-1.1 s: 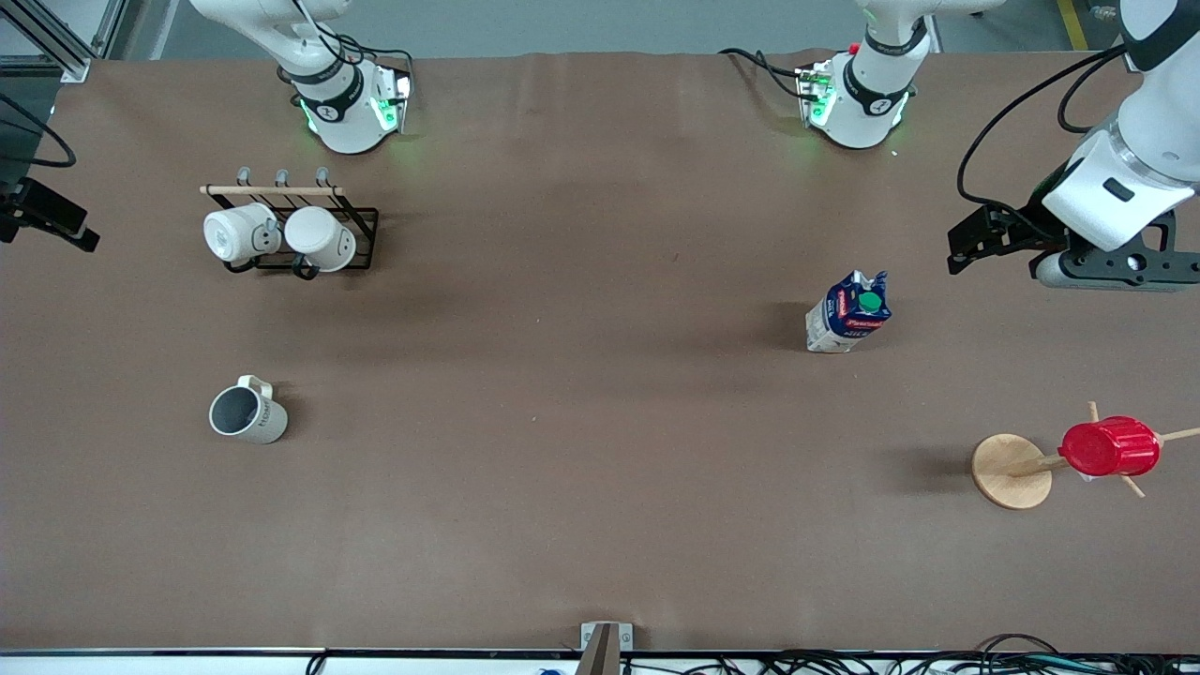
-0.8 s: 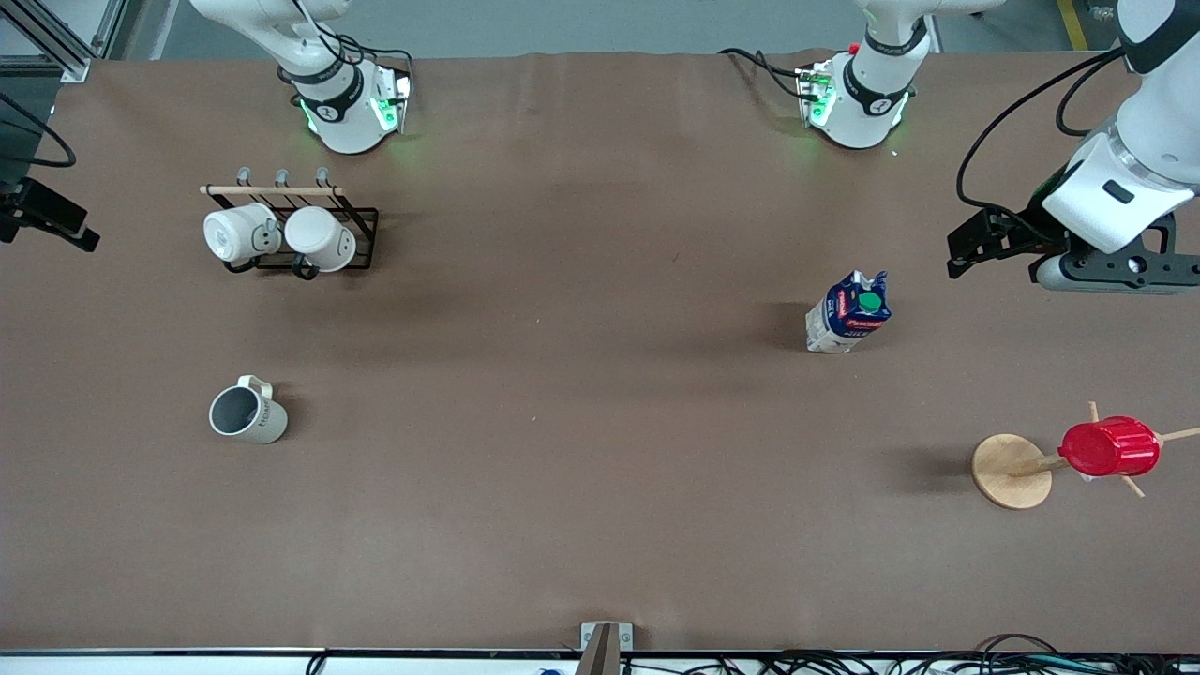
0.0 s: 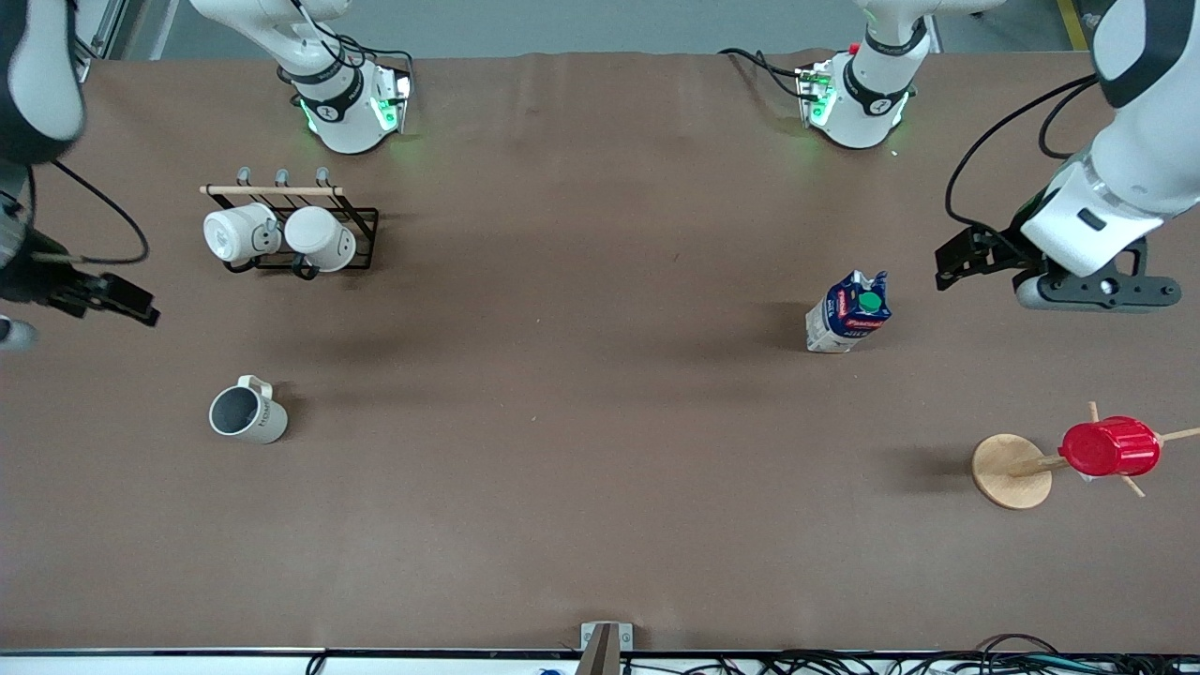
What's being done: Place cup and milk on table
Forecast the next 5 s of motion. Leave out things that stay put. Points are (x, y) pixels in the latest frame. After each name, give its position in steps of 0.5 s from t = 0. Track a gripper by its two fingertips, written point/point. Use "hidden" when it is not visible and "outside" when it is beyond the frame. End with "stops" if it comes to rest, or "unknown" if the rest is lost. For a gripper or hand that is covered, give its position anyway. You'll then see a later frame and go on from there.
grey mug: (247, 411) (247, 411) (247, 411) (248, 411) (259, 415) (341, 400) (519, 369) (616, 348) (631, 342) stops
blue and white milk carton: (848, 315) (848, 315) (848, 315) (848, 315) (848, 315) (848, 315) (836, 329) (775, 344) (713, 343) (707, 342) (700, 342)
robot's left gripper: (942, 284)/(1013, 287) (885, 307)/(946, 310) (855, 306)/(909, 309) (848, 299)/(901, 303) (850, 305)/(880, 307) (850, 305)/(874, 307) (848, 318)/(871, 321) (784, 334)/(809, 336) (699, 326)/(723, 328) (698, 331)/(722, 333) (679, 333)/(722, 337)
robot's right gripper: (86, 310)/(151, 317) (148, 388)/(207, 387) (176, 418)/(231, 413) (200, 424)/(240, 420) (226, 424)/(228, 424) (320, 404)/(323, 405) (517, 367)/(520, 368) (601, 340)/(604, 341) (604, 340)/(616, 342) (538, 338)/(588, 352) (350, 337)/(413, 363)

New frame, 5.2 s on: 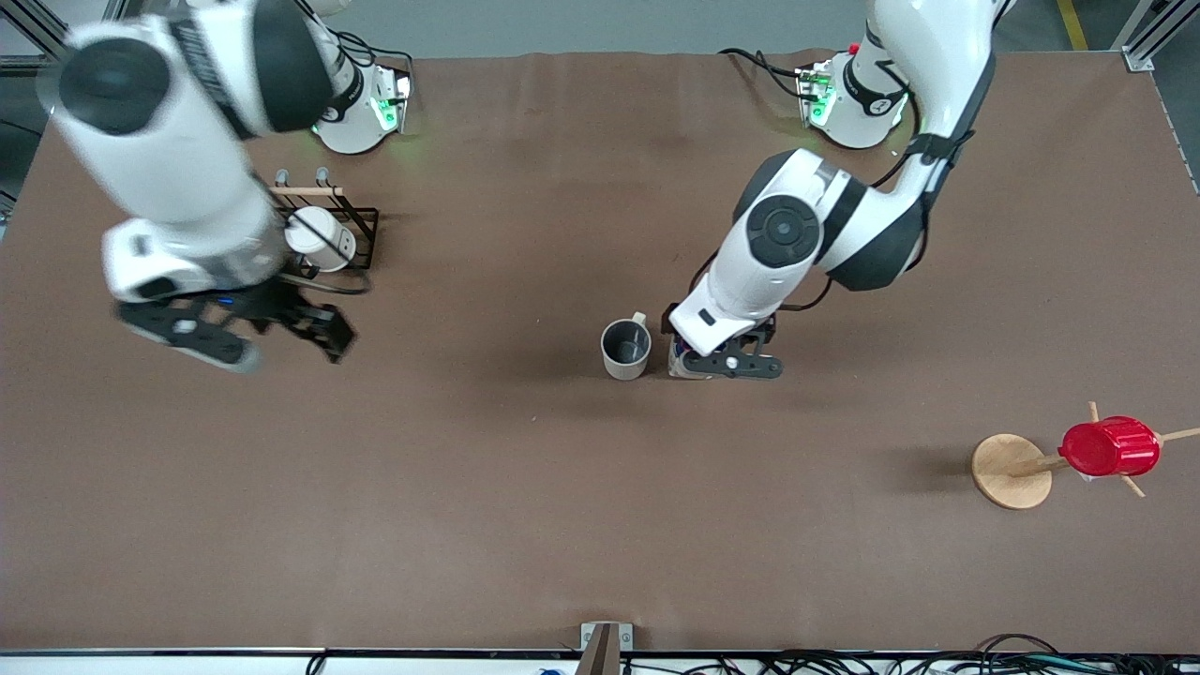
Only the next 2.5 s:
robot's left gripper: (680, 336)/(735, 341) (781, 338)/(845, 340) (878, 307)/(946, 311) (921, 297)/(994, 301) (940, 278)/(1017, 282) (944, 251)/(1023, 254)
robot's right gripper: (271, 329)/(337, 356) (64, 285)/(139, 300) outside/(64, 268) stops

